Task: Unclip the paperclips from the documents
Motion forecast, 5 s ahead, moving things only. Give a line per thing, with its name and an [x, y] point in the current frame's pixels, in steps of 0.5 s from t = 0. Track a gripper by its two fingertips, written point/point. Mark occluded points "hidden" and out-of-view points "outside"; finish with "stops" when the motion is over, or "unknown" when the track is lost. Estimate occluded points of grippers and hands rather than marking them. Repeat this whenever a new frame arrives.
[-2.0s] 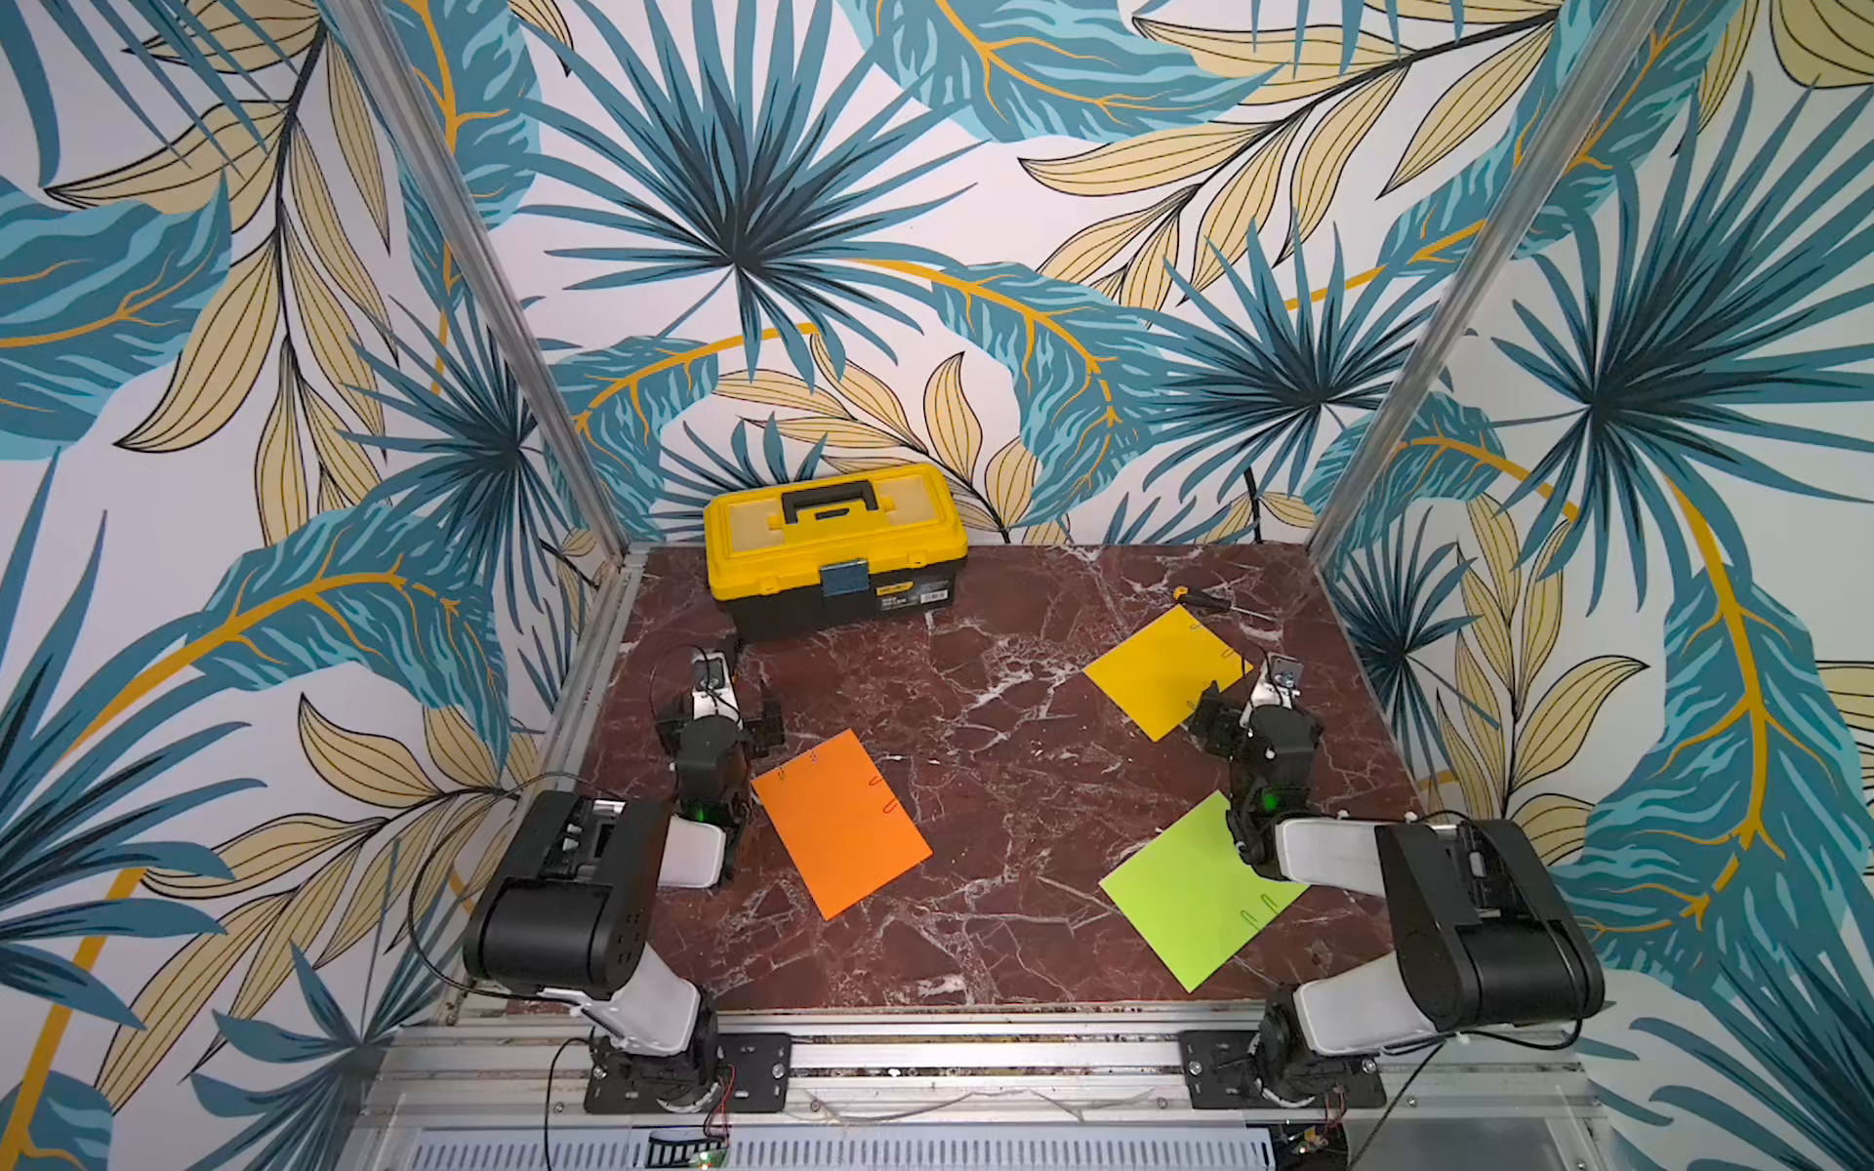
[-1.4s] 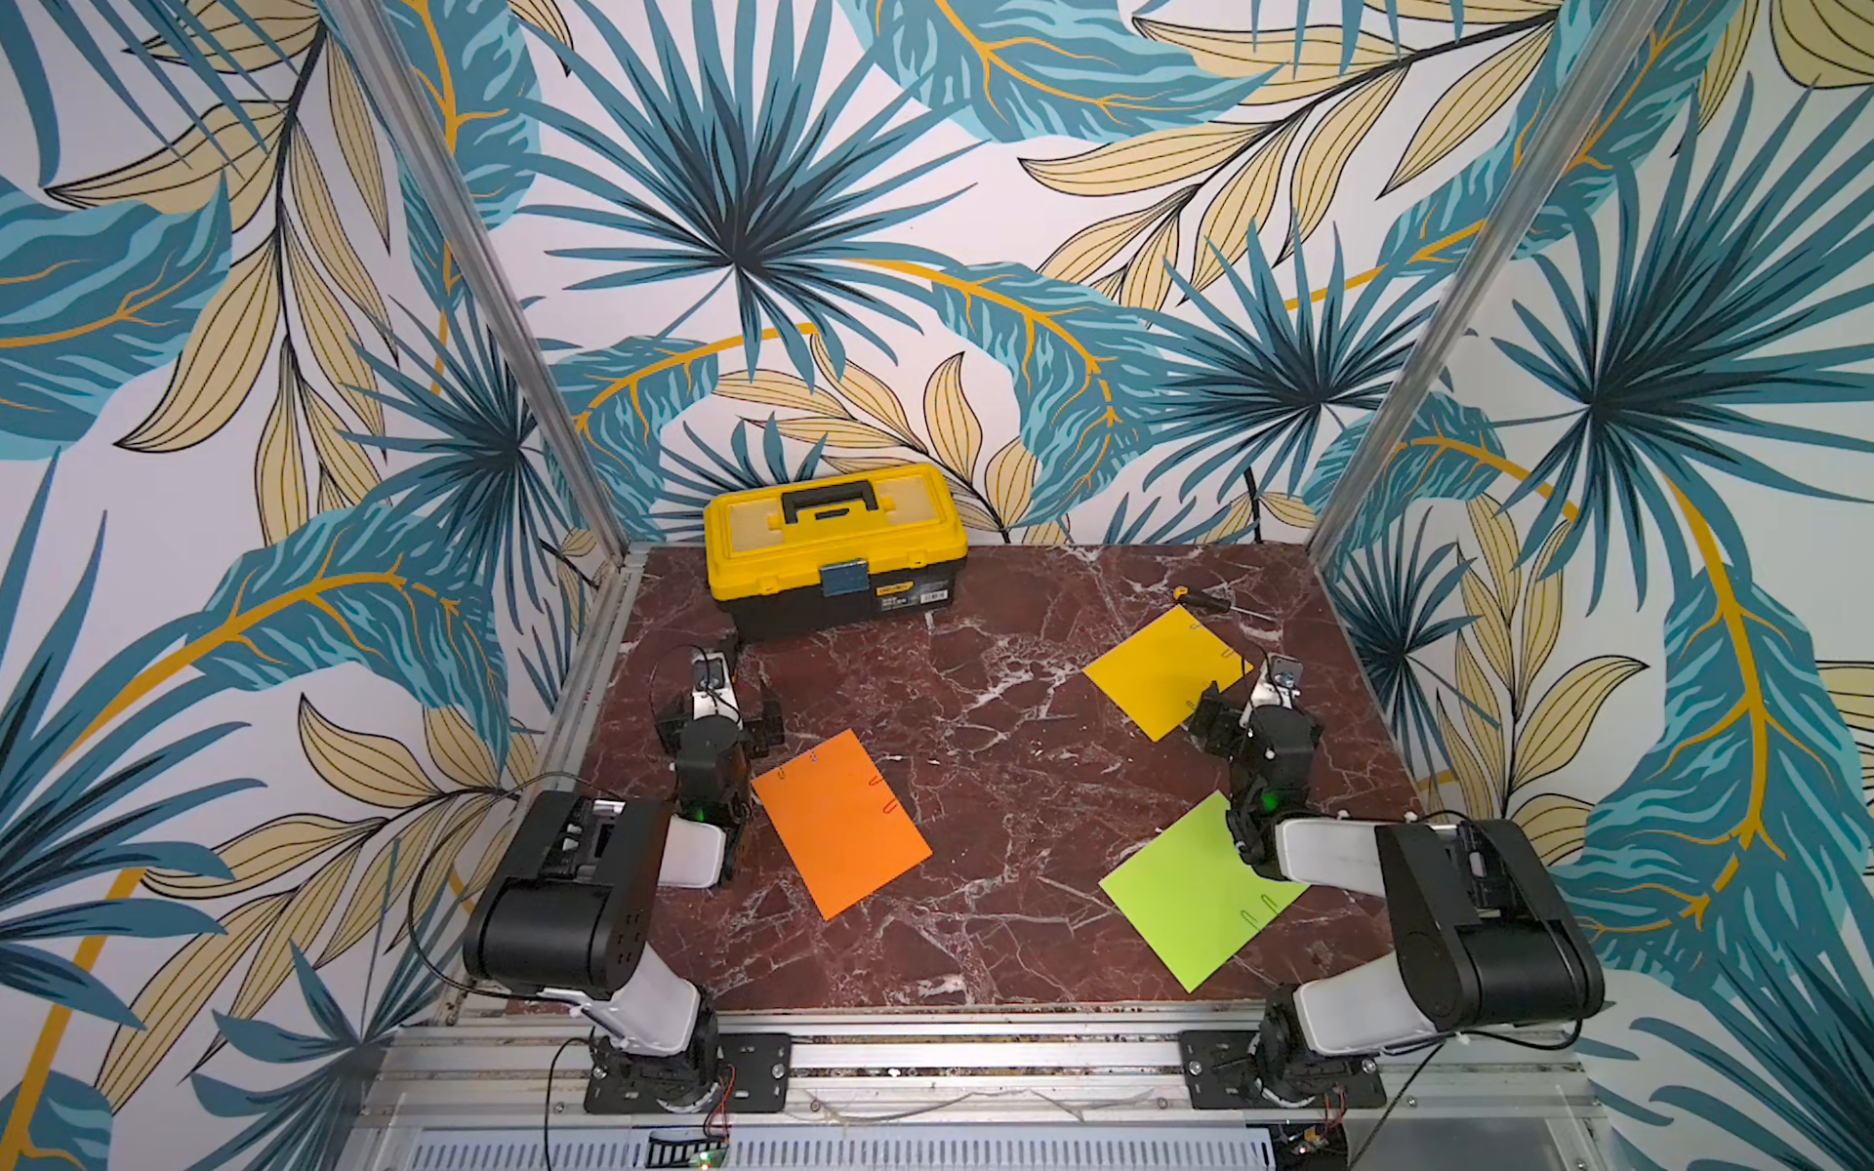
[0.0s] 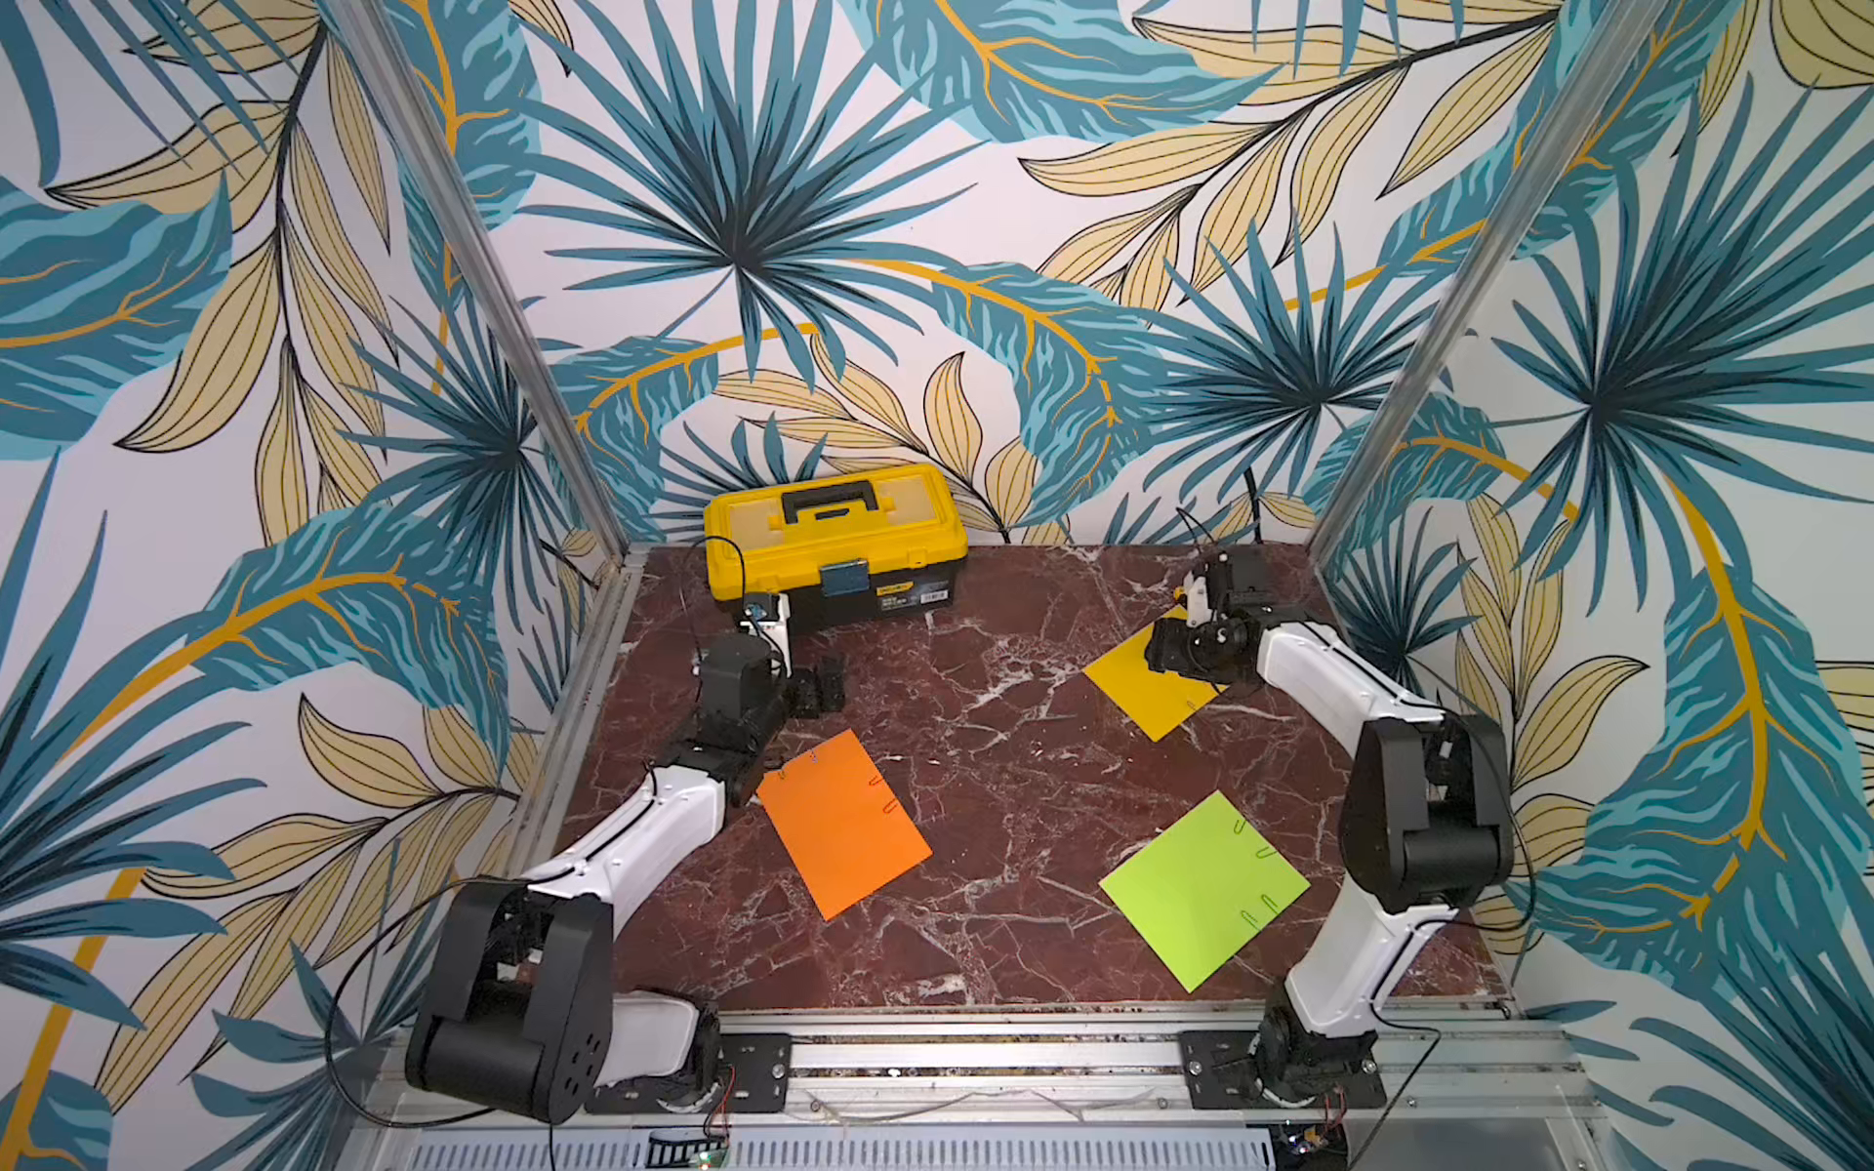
yellow paper sheet: [1165, 670] [1145, 693] [1124, 715] [1104, 738] [1102, 738] [1089, 738] [1064, 739] [1036, 740] [1027, 742] stops
robot's left gripper: [772, 655]/[841, 655] [809, 689]/[872, 687] [817, 693]/[879, 690] [831, 683]/[892, 682] [862, 694]/[923, 699] [868, 701]/[928, 706] [891, 698]/[949, 704] [919, 696]/[974, 701] [947, 731]/[1000, 734] [962, 758]/[1013, 761] [967, 811]/[1016, 814]
robot's right gripper: [1148, 653]/[1188, 660] [1122, 686]/[1160, 697] [1074, 725]/[1113, 727] [1075, 754]/[1122, 759] [1136, 707]/[1181, 731] [1123, 713]/[1164, 735] [1068, 725]/[1111, 729] [1050, 728]/[1094, 731] [1064, 690]/[1107, 706] [1061, 704]/[1103, 721] [1042, 722]/[1085, 733]

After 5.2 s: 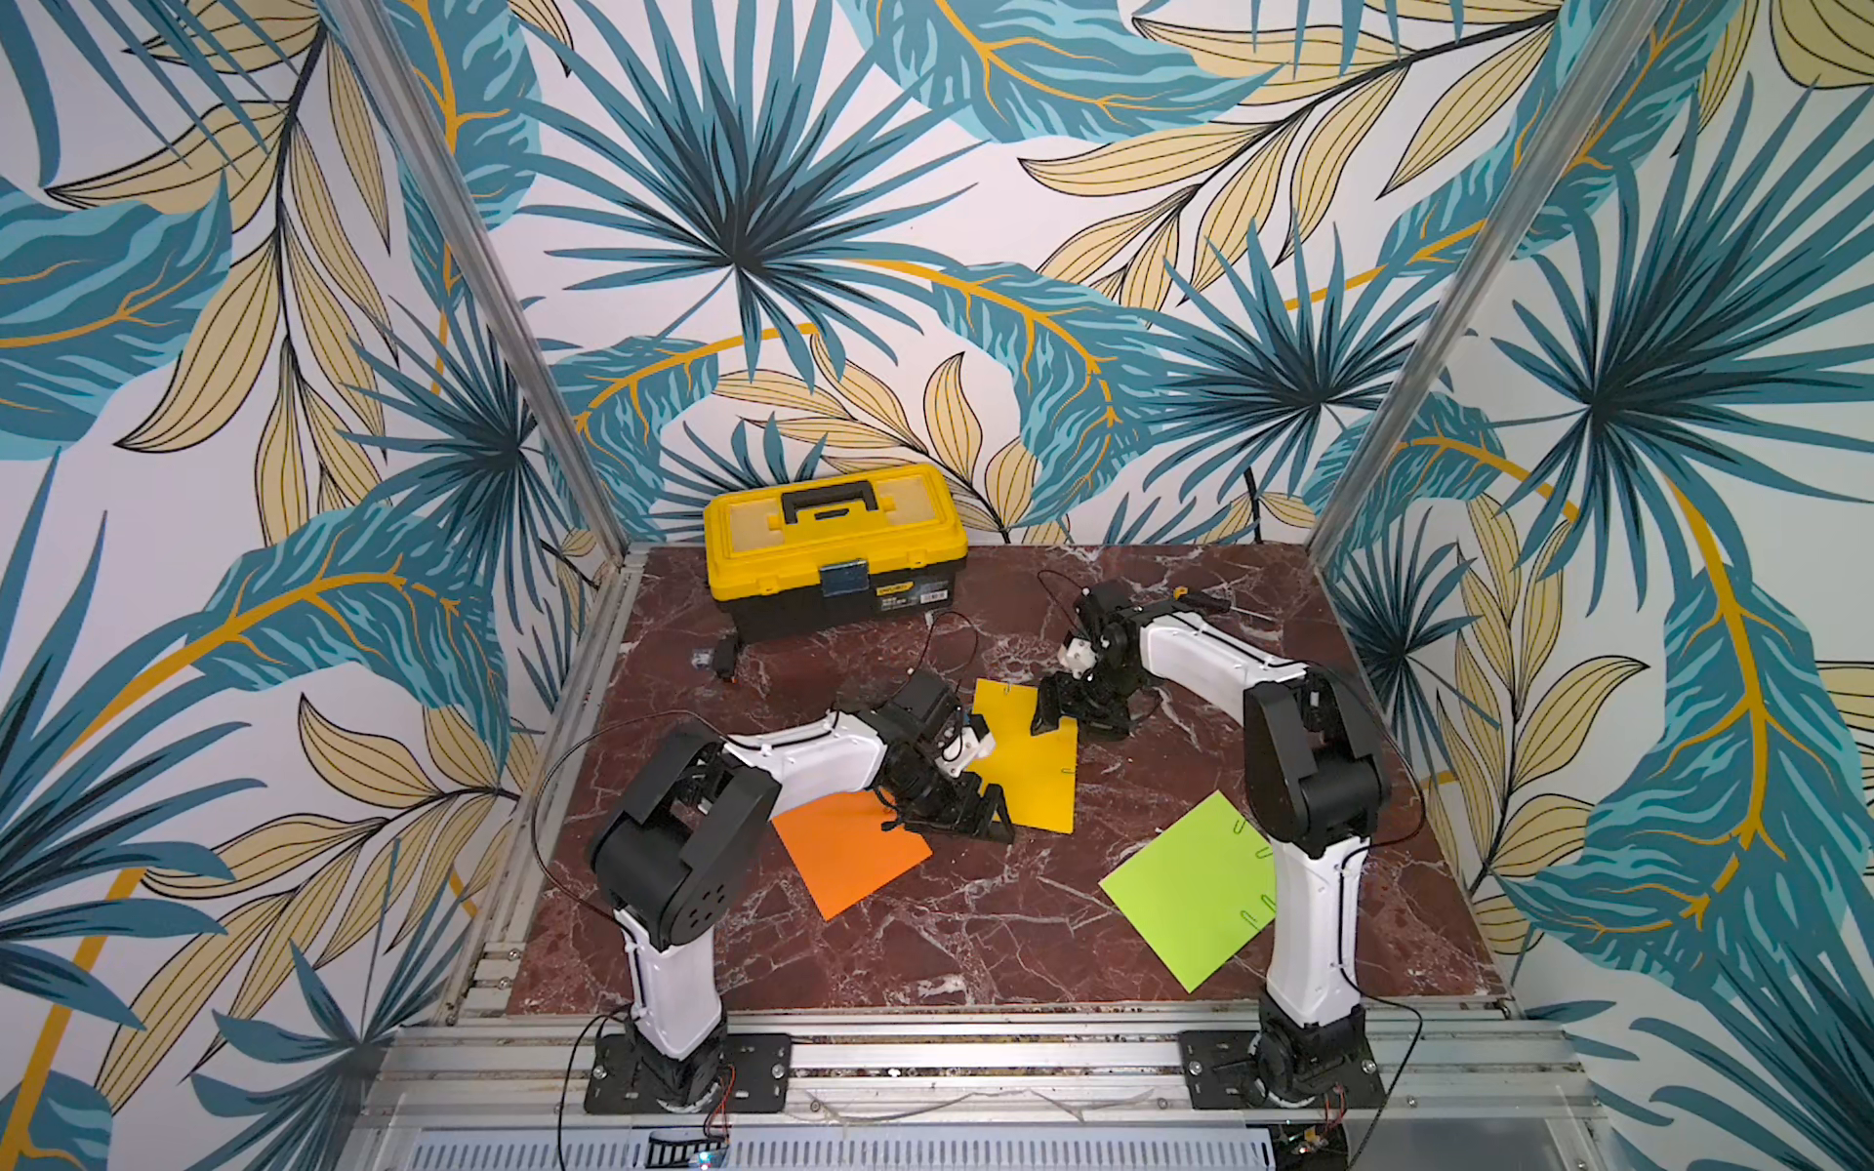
yellow paper sheet: [1019, 752] [1016, 755] [1018, 759] [1018, 776] [1016, 799] [1018, 799] [1022, 797] [1022, 793] [1018, 795] [1008, 798] [996, 788]
robot's left gripper: [961, 838]/[1010, 841] [937, 779]/[989, 781] [943, 756]/[989, 754] [970, 811]/[1017, 811] [918, 792]/[968, 787] [938, 765]/[971, 761] [958, 757]/[986, 753] [963, 753]/[989, 750] [964, 754]/[990, 751] [966, 753]/[991, 750] [942, 762]/[976, 757]
robot's right gripper: [1034, 732]/[1077, 740] [1044, 707]/[1084, 716] [1027, 700]/[1066, 711] [1009, 724]/[1048, 731] [1019, 734]/[1060, 738] [1022, 739]/[1063, 743] [1023, 740]/[1063, 744] [1013, 741]/[1053, 747] [1006, 743]/[1037, 748] [1012, 745]/[1030, 748] [1010, 734]/[1021, 735]

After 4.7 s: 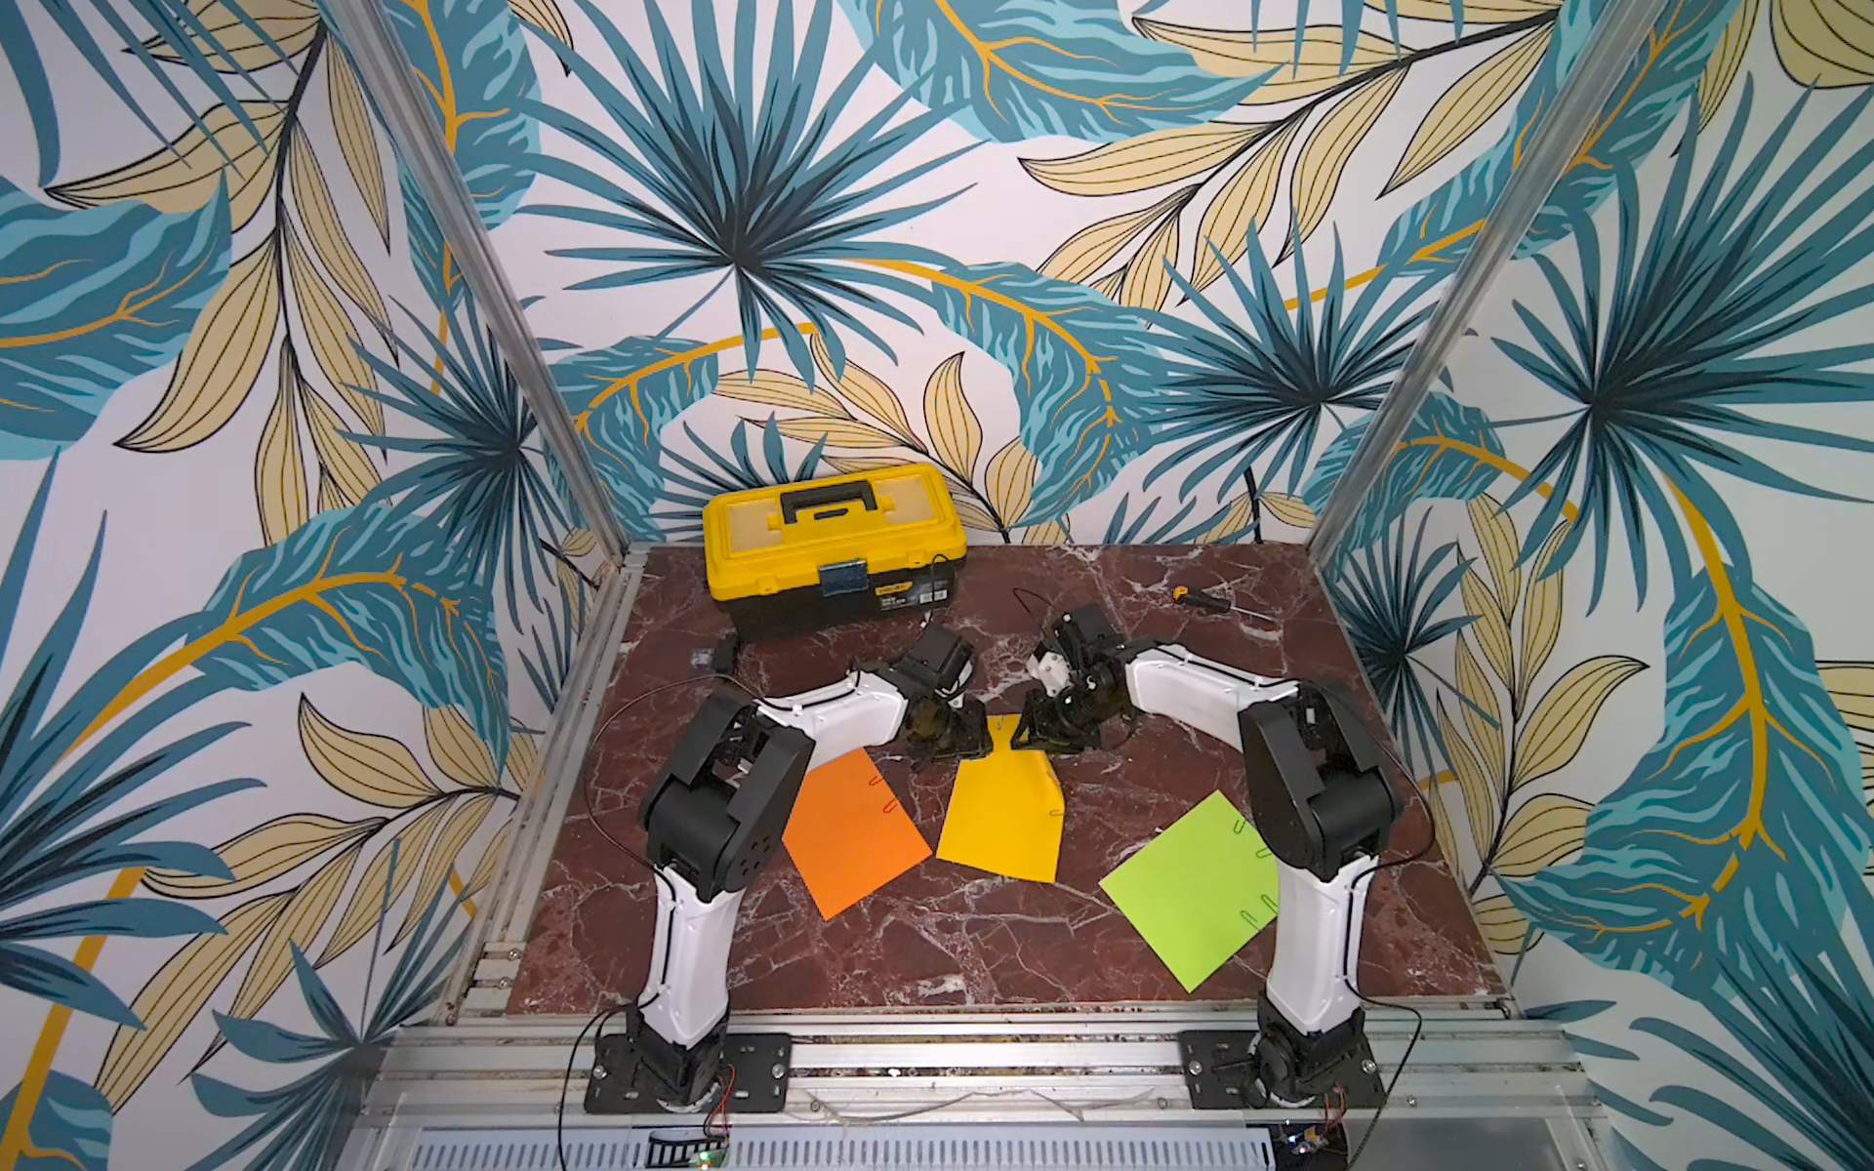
yellow paper sheet: [1004, 799] [992, 782] [989, 770] [987, 767] [991, 762] [988, 756] [981, 752] [981, 752] [970, 747] [959, 743] [949, 738]
robot's left gripper: [965, 753]/[991, 750] [923, 742]/[962, 733] [938, 717]/[971, 710] [955, 723]/[981, 716] [969, 719]/[979, 716] [975, 714]/[985, 711] [976, 705]/[985, 703] [983, 690]/[988, 690] [986, 690]/[986, 690] [976, 704]/[976, 704] [969, 705]/[969, 705]
robot's right gripper: [1013, 745]/[1028, 747] [1007, 723]/[1016, 724] [1002, 710]/[1010, 710] [998, 711]/[1006, 710] [1001, 710]/[1009, 709] [999, 711]/[1006, 710] [999, 701]/[1006, 699] [1000, 703]/[1006, 701] [998, 707]/[1010, 702] [1040, 688]/[1071, 682] [1050, 674]/[1078, 658]

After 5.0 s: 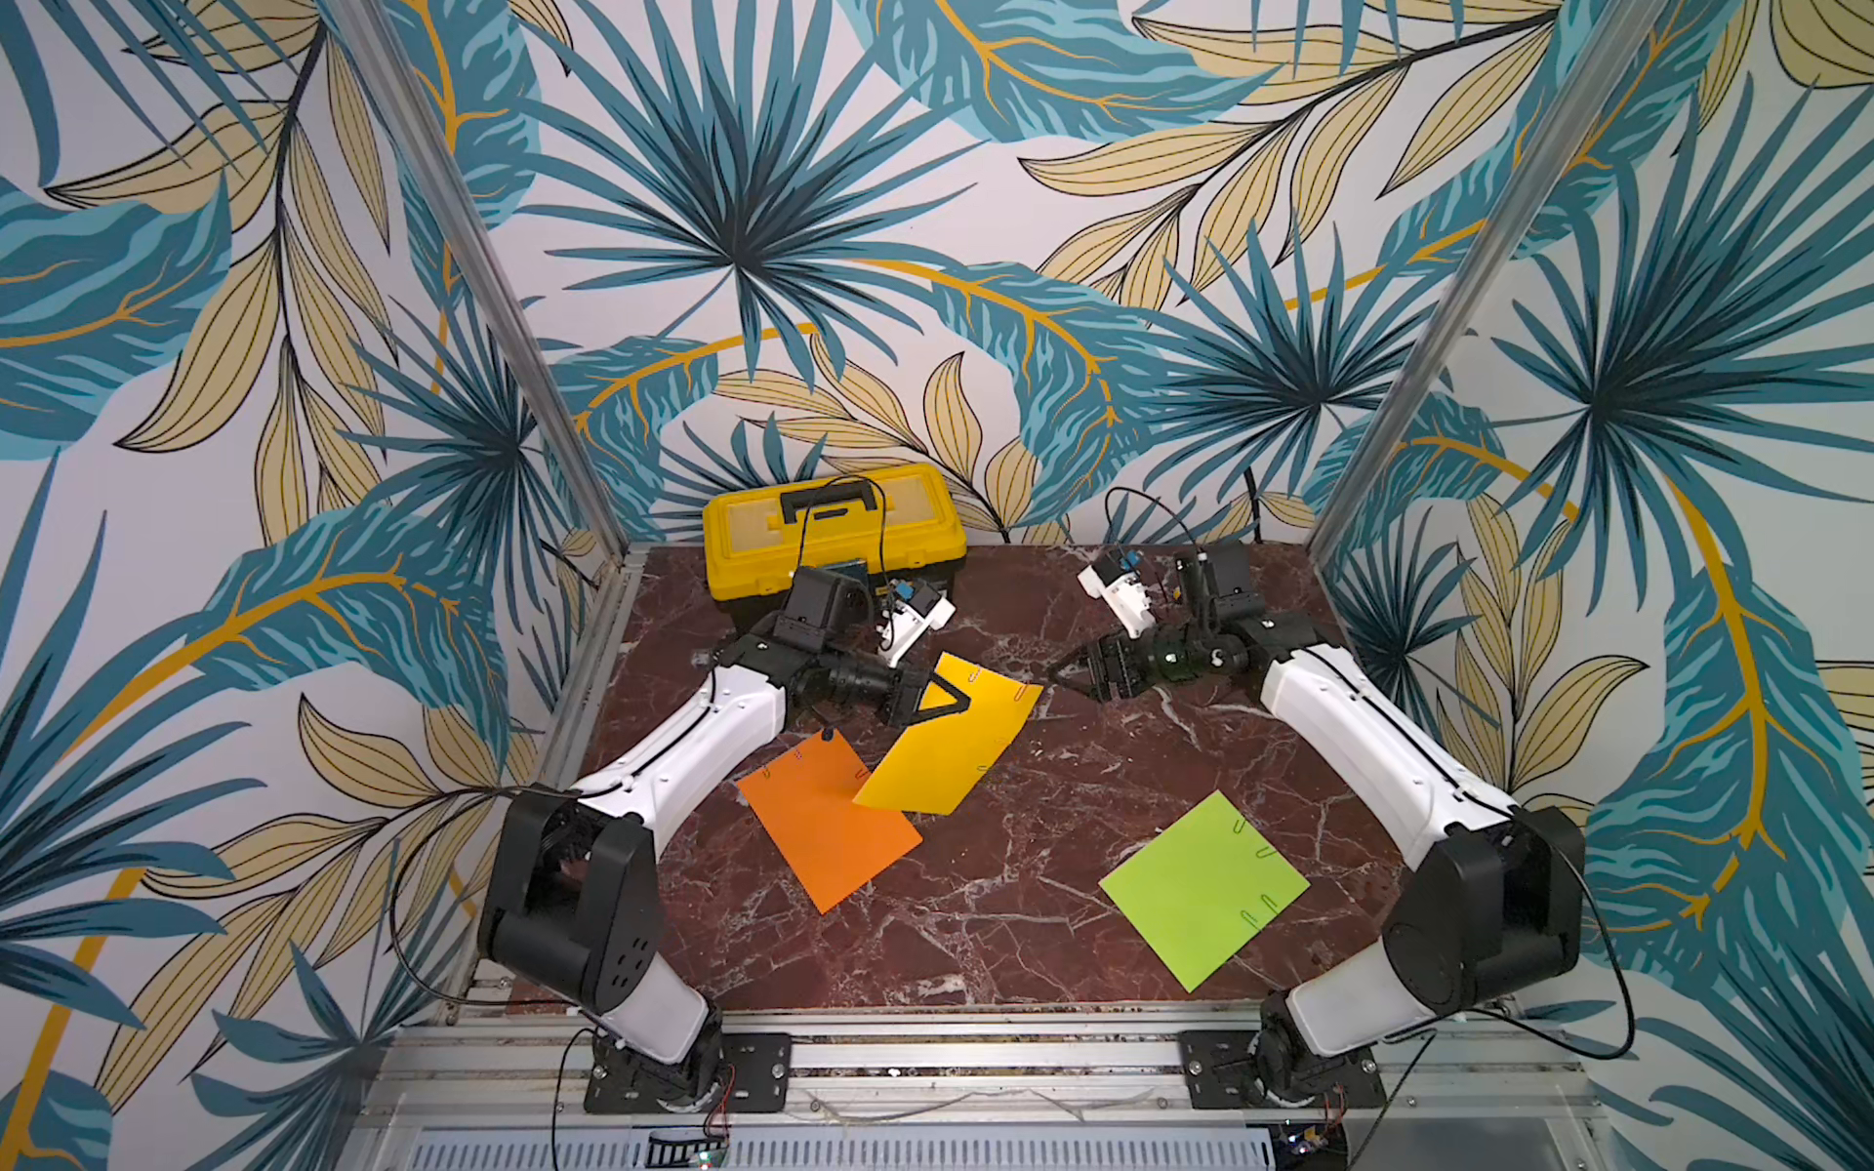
robot's right gripper: [1050, 674]/[1078, 658] [1028, 683]/[1042, 648] [1006, 707]/[1014, 676] [1005, 705]/[1005, 705] [1002, 713]/[1002, 713] [1001, 717]/[1001, 716] [998, 719]/[1002, 694] [976, 705]/[979, 687] stops

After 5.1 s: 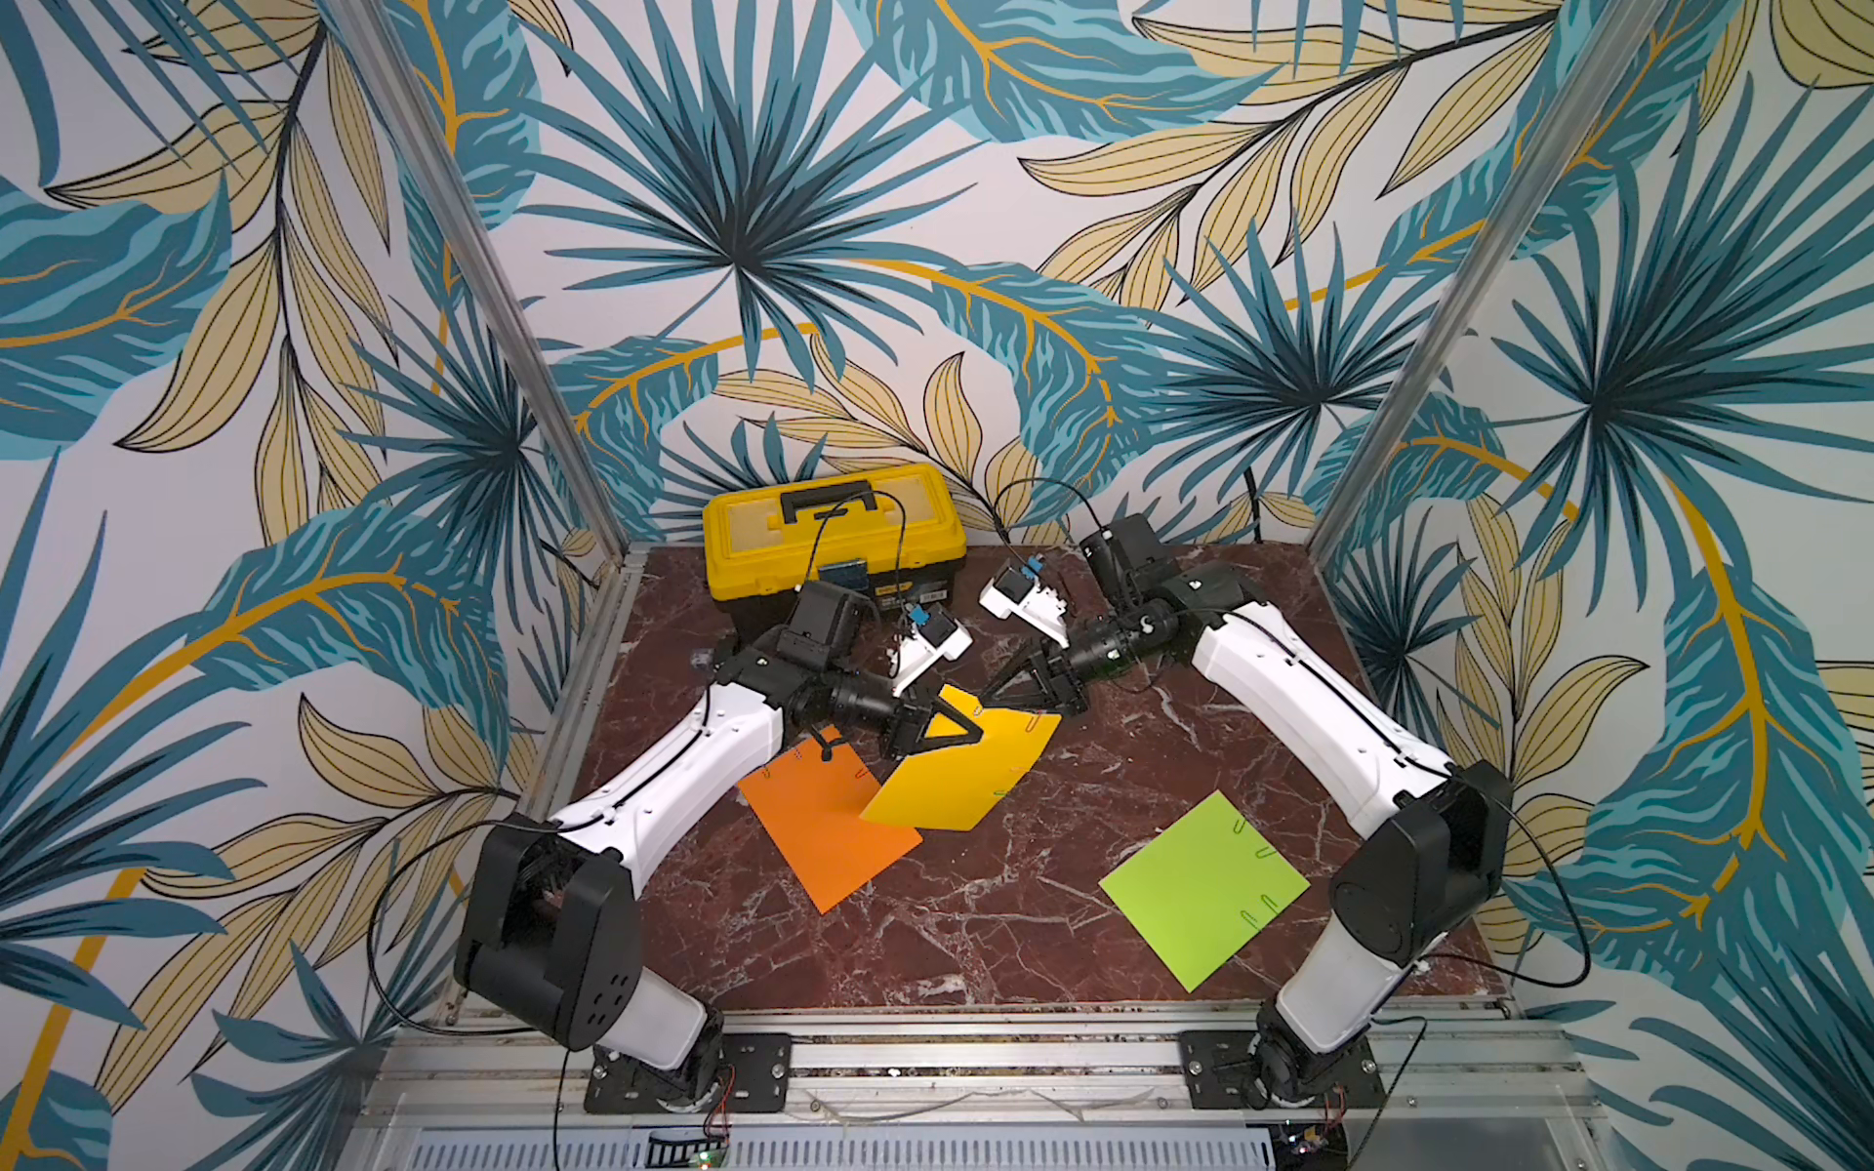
robot's right gripper: [982, 700]/[982, 700] [984, 699]/[984, 699] [986, 695]/[986, 695] [988, 693]/[988, 693] [988, 691]/[988, 691] [989, 691]/[989, 691] [997, 682]/[997, 682] [1015, 671]/[1015, 671] [1105, 646]/[1105, 646] [1170, 671]/[1170, 671] [1184, 686]/[1184, 686]

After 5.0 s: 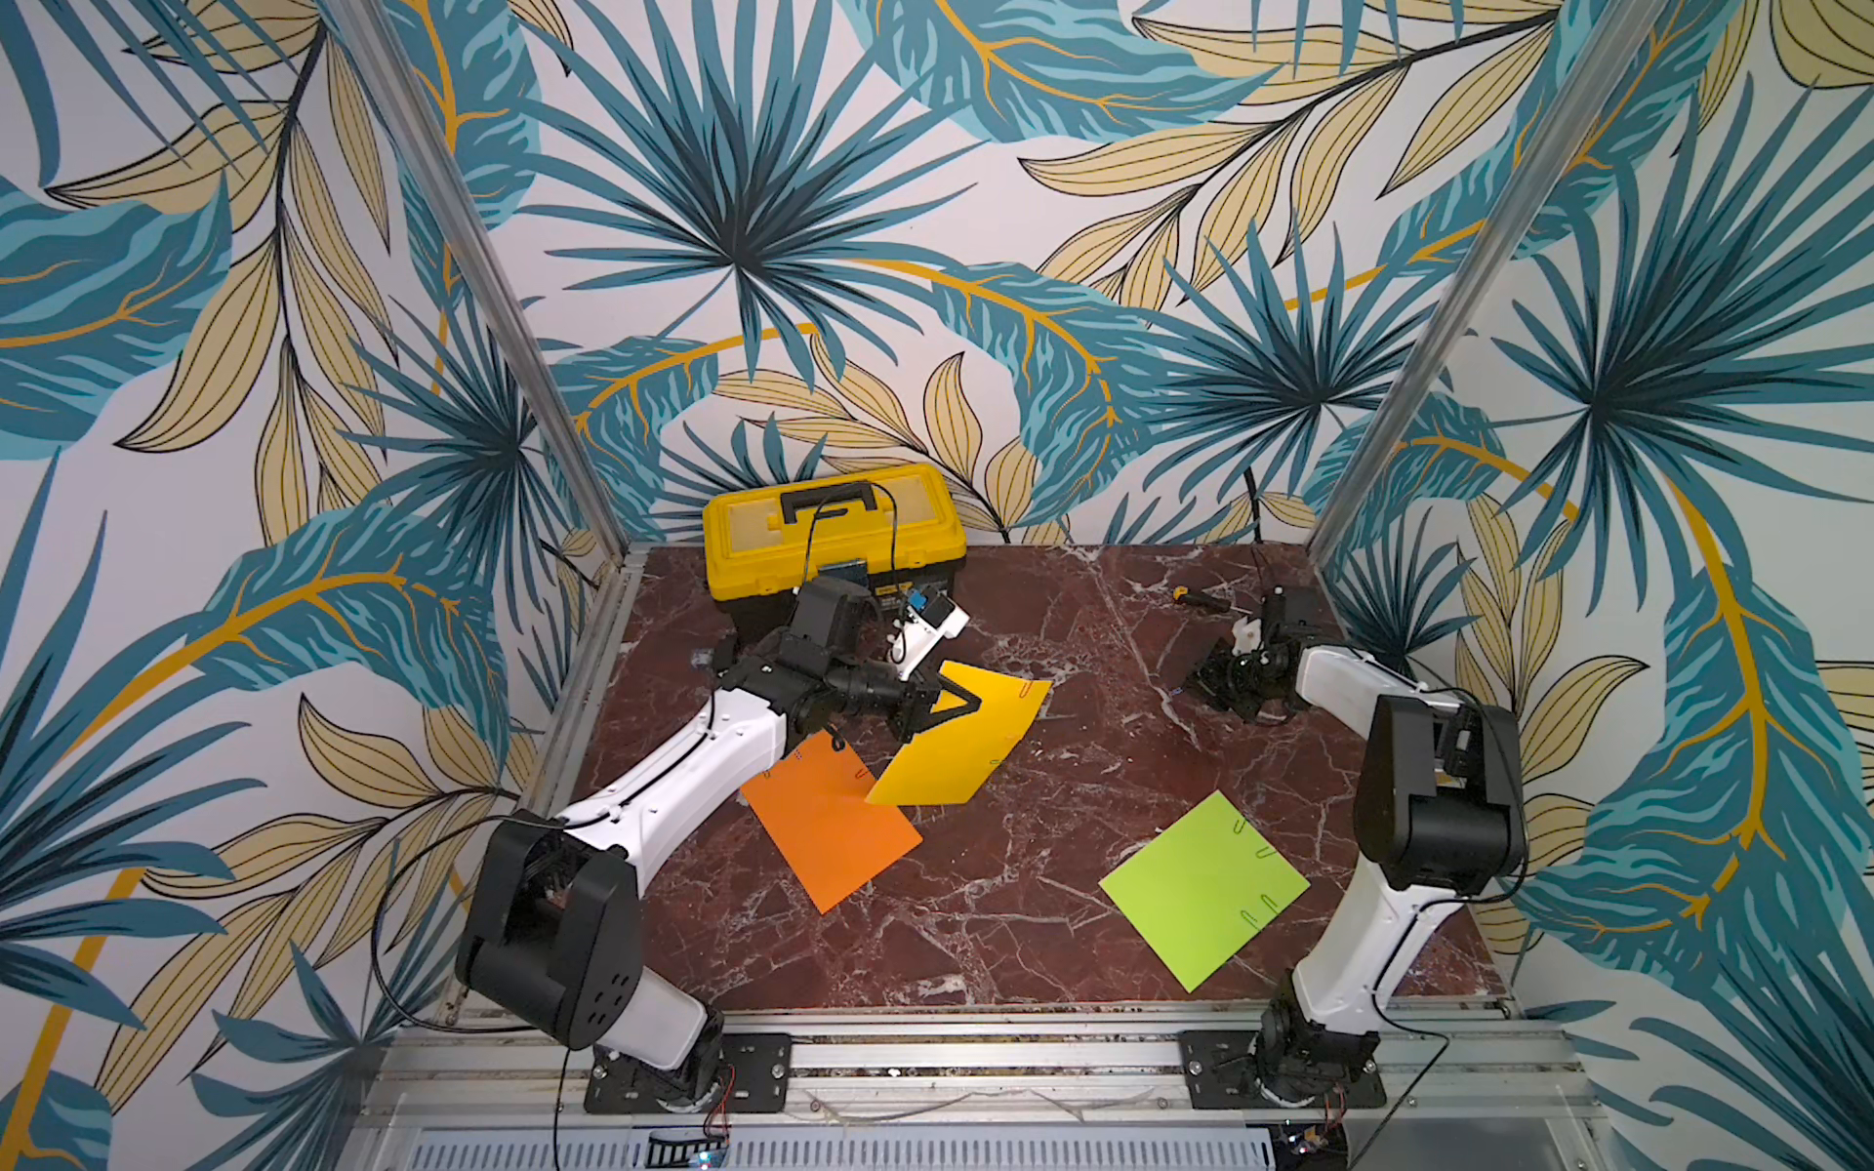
yellow paper sheet: [957, 735] [959, 733] [961, 732] [963, 721] [962, 679] [969, 679] [972, 684] [977, 699] [976, 712] [973, 717] [969, 738]
robot's left gripper: [977, 704]/[977, 705] [977, 700]/[977, 700] [978, 699]/[978, 699] [980, 695]/[980, 695] [966, 644]/[966, 644] [968, 641]/[968, 641] [969, 641]/[969, 641] [967, 643]/[969, 651] [979, 653]/[979, 654] [979, 655]/[979, 655] [976, 677]/[976, 677]
robot's right gripper: [1184, 686]/[1184, 686] [1186, 690]/[1191, 694] [1182, 700]/[1195, 710] [1140, 659]/[1163, 667] [1067, 675]/[1085, 660] [1037, 666]/[1045, 640] [1025, 645]/[1025, 642] [1025, 650]/[1025, 650] [1019, 670]/[1019, 670] [1022, 675]/[1026, 655] [1018, 663]/[1023, 639]

